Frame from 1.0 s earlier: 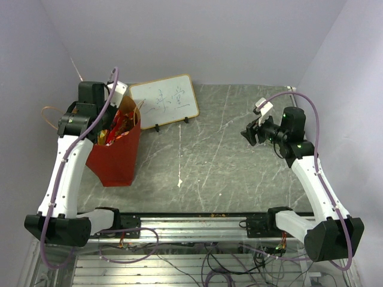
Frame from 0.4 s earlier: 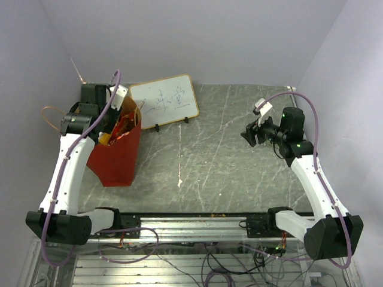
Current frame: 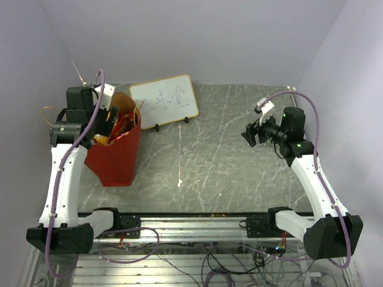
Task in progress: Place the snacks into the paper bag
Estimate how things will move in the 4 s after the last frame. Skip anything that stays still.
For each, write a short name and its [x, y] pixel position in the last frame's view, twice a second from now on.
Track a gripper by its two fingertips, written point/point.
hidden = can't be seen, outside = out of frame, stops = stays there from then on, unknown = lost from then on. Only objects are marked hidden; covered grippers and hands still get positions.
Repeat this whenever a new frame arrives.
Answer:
robot's left gripper: [86, 119]/[107, 126] [78, 114]/[103, 119] [75, 101]/[102, 104] [83, 95]/[109, 97] [93, 103]/[117, 106] [88, 98]/[114, 103] stops
robot's right gripper: [242, 133]/[254, 123] [250, 130]/[270, 122] [258, 124]/[280, 120] [262, 122]/[285, 118] [265, 118]/[289, 113] [267, 105]/[292, 97] [271, 110]/[298, 105] stops

